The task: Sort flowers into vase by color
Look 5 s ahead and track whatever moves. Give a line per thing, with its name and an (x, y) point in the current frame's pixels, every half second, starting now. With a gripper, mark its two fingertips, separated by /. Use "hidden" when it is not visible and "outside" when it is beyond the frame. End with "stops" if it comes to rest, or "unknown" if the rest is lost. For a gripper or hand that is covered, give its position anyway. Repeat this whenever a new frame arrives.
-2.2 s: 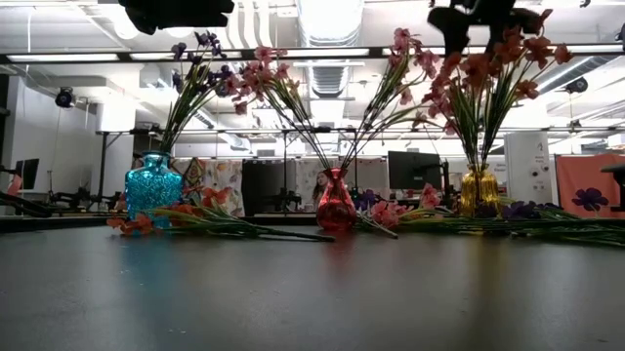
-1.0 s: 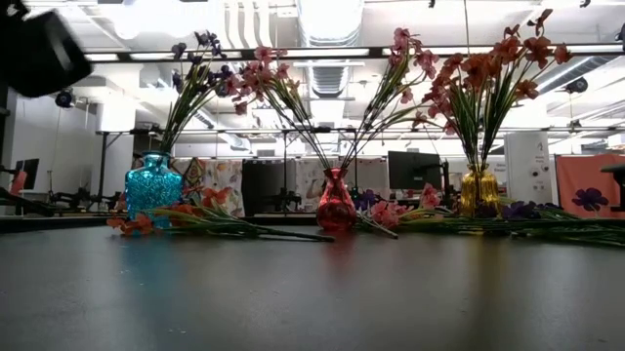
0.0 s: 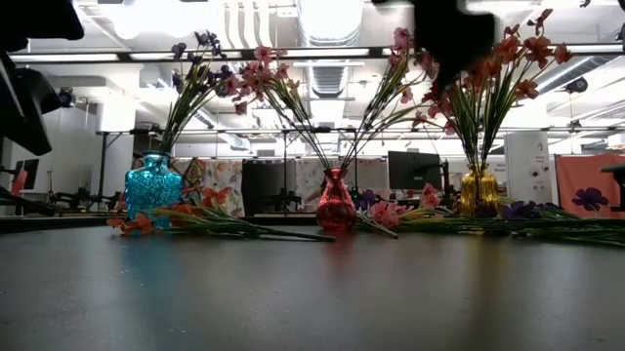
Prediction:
purple flower bunch: (559, 222) (559, 222) (559, 222) (559, 222) (561, 221) (540, 221) (473, 129) (428, 36) (325, 27) (297, 33) (292, 37)
left gripper: (49, 151)/(43, 152) (70, 144)/(64, 146) (106, 121)/(107, 117) (145, 68)/(147, 62) (155, 78)/(159, 71) (156, 77)/(160, 70) (164, 62)/(169, 55) outside outside outside outside
right gripper: (436, 90)/(443, 86) (563, 141)/(572, 139) (602, 177)/(623, 187) (613, 248)/(623, 240) outside outside (569, 123)/(577, 124) outside outside outside (314, 0)/(320, 0)

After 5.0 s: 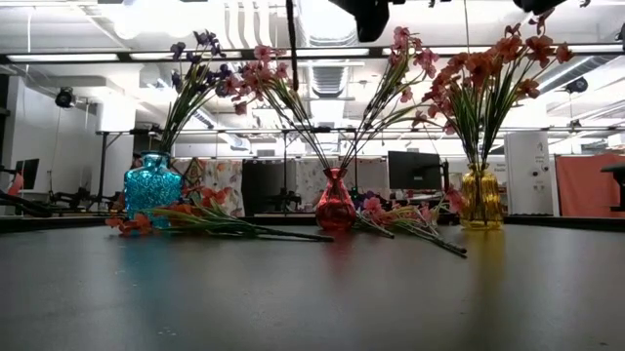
purple flower bunch: (292, 37) (225, 23) (161, 47) (159, 50) (156, 54) (156, 57) (156, 61) (156, 67) (152, 82) (150, 92) (148, 87)
left gripper: outside outside (162, 17)/(169, 12) (157, 32)/(164, 28) (151, 47)/(159, 44) (153, 56)/(161, 53) (154, 66)/(163, 61) (150, 79)/(161, 73) (127, 111)/(145, 98) (104, 130)/(126, 109) (90, 68)/(107, 33)
right gripper: (314, 0)/(320, 0) outside (332, 0)/(342, 0) (330, 0)/(339, 0) (327, 0)/(337, 0) (327, 0)/(337, 0) (327, 0)/(337, 0) (327, 4)/(338, 9) (329, 27)/(343, 54) (332, 49)/(350, 93) (385, 123)/(402, 158)

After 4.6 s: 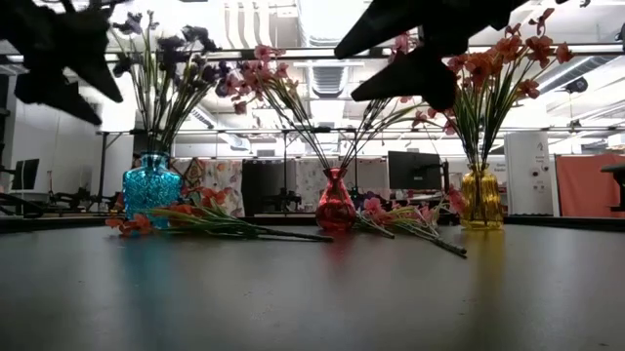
pink flower bunch: (415, 220) (415, 220) (415, 220) (415, 220) (453, 225) (465, 224) (476, 223) stops
left gripper: (101, 124)/(121, 100) (88, 55)/(103, 16) (76, 56)/(97, 17) (44, 68)/(61, 34) (45, 72)/(61, 35) (58, 67)/(71, 28) (72, 62)/(81, 21) outside outside outside outside
right gripper: (335, 54)/(353, 97) (397, 140)/(414, 174) (399, 207)/(432, 212) (402, 232)/(434, 232) (437, 241)/(447, 235) (477, 231)/(485, 227) (516, 222)/(523, 220) (527, 219)/(533, 217) (519, 220)/(525, 217) (510, 220)/(516, 217) (502, 218)/(508, 216)

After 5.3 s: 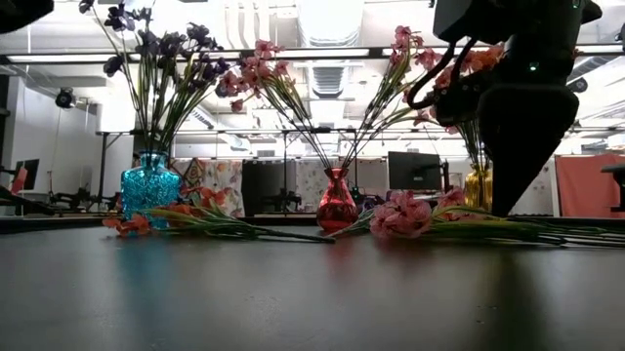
pink flower bunch: (481, 222) (473, 215) (453, 193) (429, 142) (380, 44) (336, 38) (331, 50) (333, 57) (332, 61) (334, 67) (338, 72)
left gripper: outside outside outside (87, 30)/(83, 24) (100, 34)/(97, 28) (107, 36)/(104, 31) (110, 40)/(107, 35) (110, 43)/(107, 38) stops
right gripper: (497, 217)/(503, 215) (506, 236)/(513, 227) (488, 209)/(496, 203) (449, 154)/(458, 150) outside outside (328, 18)/(336, 16) (328, 22)/(336, 20) (326, 29)/(334, 27) (329, 37)/(337, 35) (335, 44)/(343, 42)

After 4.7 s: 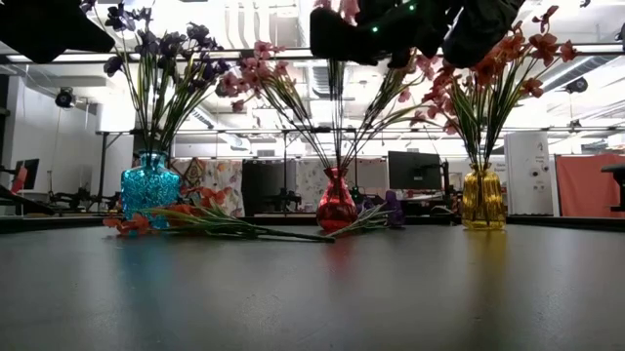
right gripper: (331, 41)/(339, 38) (337, 47)/(346, 44) (320, 51)/(357, 43) (323, 54)/(360, 44) (326, 58)/(362, 46) (328, 60)/(363, 47) outside outside outside (295, 76)/(329, 98) (228, 188)/(270, 183)

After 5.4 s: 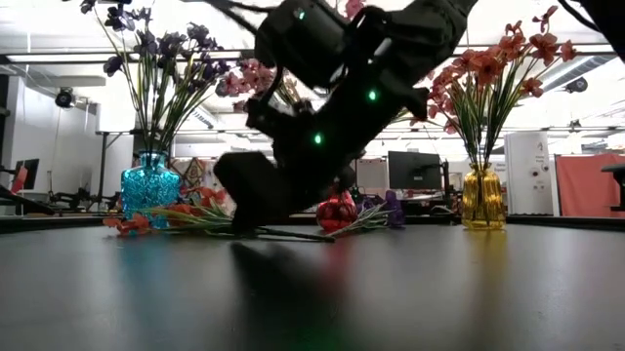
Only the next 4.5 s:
orange flower bunch: (208, 219) (206, 219) (195, 207) (197, 161) (244, 12) hidden hidden hidden hidden hidden
right gripper: (235, 233)/(270, 222) (234, 238)/(244, 234) (251, 215)/(260, 212) (271, 160)/(280, 157) (301, 13)/(309, 10) outside outside outside outside outside

